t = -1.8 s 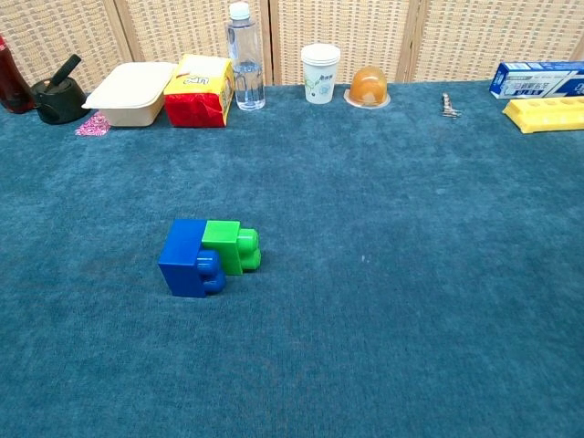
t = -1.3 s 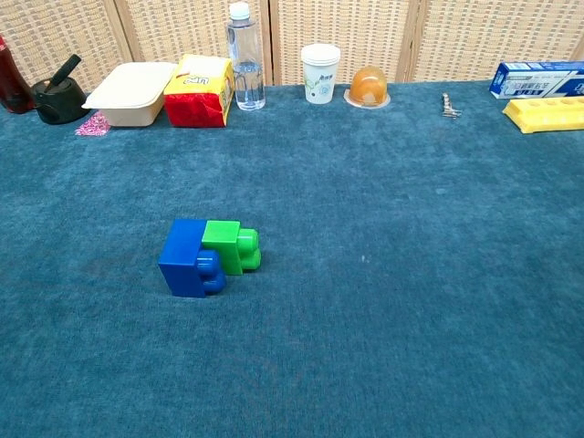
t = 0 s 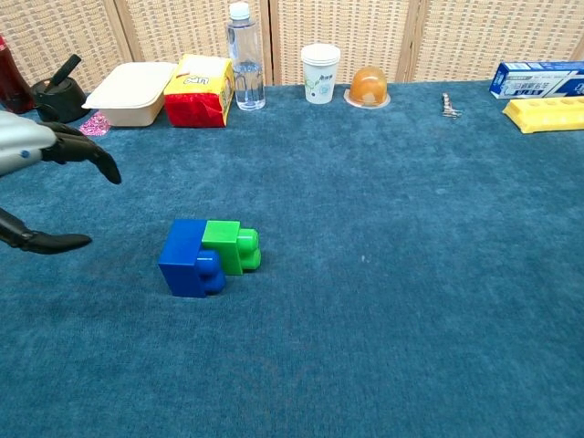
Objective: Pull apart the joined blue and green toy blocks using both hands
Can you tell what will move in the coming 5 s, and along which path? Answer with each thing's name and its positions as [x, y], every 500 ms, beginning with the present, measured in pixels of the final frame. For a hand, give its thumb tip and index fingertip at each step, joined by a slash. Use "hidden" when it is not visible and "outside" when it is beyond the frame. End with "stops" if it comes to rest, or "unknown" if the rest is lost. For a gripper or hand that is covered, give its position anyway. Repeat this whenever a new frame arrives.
blue toy block: [191, 258] [191, 258] [191, 258] [191, 258] [191, 260] [206, 248] [232, 196] [283, 173] [330, 162] [354, 169] [369, 178]
green toy block: [230, 247] [230, 247] [230, 247] [230, 247] [229, 248] [245, 239] [274, 186] [330, 166] [380, 159] [407, 168] [422, 177]
left robot hand: [90, 240]/[119, 182] [144, 254]/[166, 202] [166, 269]/[181, 224] [186, 268]/[202, 222] [182, 278]/[199, 227] [199, 266]/[217, 214] [222, 206]/[243, 158] [271, 177]/[298, 131] [320, 164]/[346, 120] [346, 171]/[372, 127] [360, 180]/[388, 136]
right robot hand: outside outside outside outside outside outside outside outside [563, 198]/[541, 153] [539, 202]/[518, 155] [517, 201]/[495, 150]

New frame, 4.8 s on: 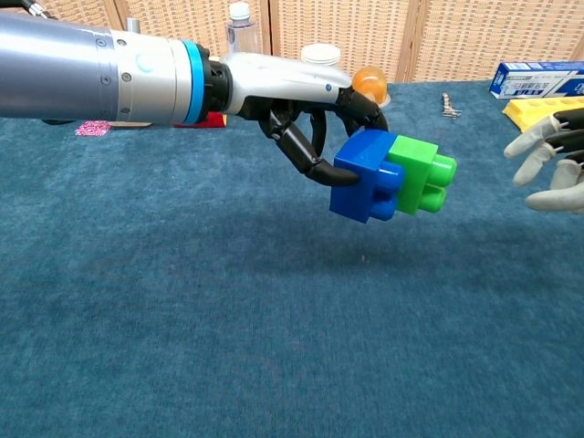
blue toy block: [367, 176] [372, 181] [383, 182] [392, 169] [405, 168] [414, 163] [412, 164] [408, 165] [412, 168] [402, 165] [379, 164]
green toy block: [421, 175] [425, 180] [437, 182] [444, 169] [458, 166] [467, 163] [465, 164] [459, 166] [463, 166] [467, 167] [482, 175]
left robot hand: [359, 178]/[386, 133] [363, 185]/[392, 140] [377, 187]/[404, 143] [385, 173]/[410, 129] [401, 169]/[421, 126] [411, 165]/[430, 122] [411, 165]/[428, 123] [407, 165]/[425, 124] [406, 165]/[423, 126] [395, 165]/[414, 124] [371, 164]/[391, 123]
right robot hand: [527, 202]/[506, 153] [497, 198]/[473, 143] [482, 193]/[460, 142] [481, 186]/[461, 136] [473, 178]/[456, 126] [458, 175]/[445, 126] [451, 174]/[453, 132] [447, 171]/[460, 136] [453, 169]/[469, 138] [462, 172]/[479, 140] [479, 179]/[495, 147]

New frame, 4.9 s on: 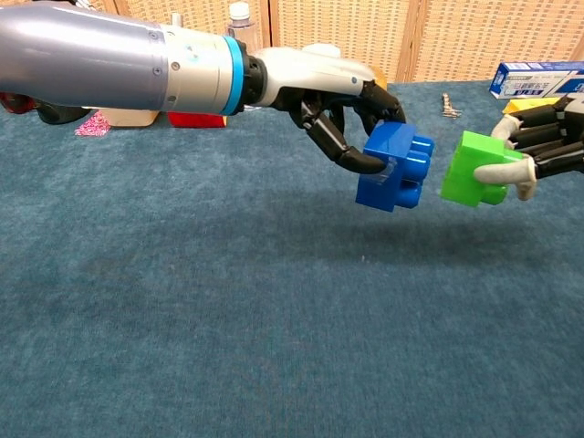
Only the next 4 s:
blue toy block: [393, 166] [341, 157] [315, 158] [311, 169] [322, 198] [327, 227] [321, 235] stops
green toy block: [478, 170] [494, 190] [474, 237] [471, 251] stops
left robot hand: [385, 166]/[405, 125] [330, 157]/[352, 116] [303, 159]/[326, 118] [299, 171]/[322, 130] [311, 202]/[332, 161] [320, 230]/[338, 192] [295, 214]/[308, 182] [167, 158]/[181, 116] [89, 124]/[105, 77]
right robot hand: [474, 173]/[492, 142] [492, 195]/[506, 160] [471, 242]/[481, 209] [481, 240]/[471, 195] [524, 187]/[501, 130] [553, 154]/[528, 92] [558, 155]/[532, 93] outside outside

